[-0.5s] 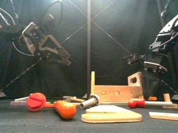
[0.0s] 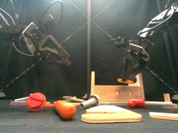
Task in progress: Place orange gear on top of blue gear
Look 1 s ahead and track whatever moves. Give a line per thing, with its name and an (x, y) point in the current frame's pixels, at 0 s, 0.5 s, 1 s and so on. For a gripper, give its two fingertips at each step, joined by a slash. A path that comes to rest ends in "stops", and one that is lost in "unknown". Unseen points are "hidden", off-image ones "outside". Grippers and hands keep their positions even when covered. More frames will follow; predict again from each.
orange gear: (125, 81) (117, 81) hidden
left gripper: (70, 64)/(69, 56) (68, 65)/(67, 57) (65, 61)/(63, 53)
right gripper: (123, 81)/(127, 80) (115, 81)/(118, 80) (113, 89)/(120, 88)

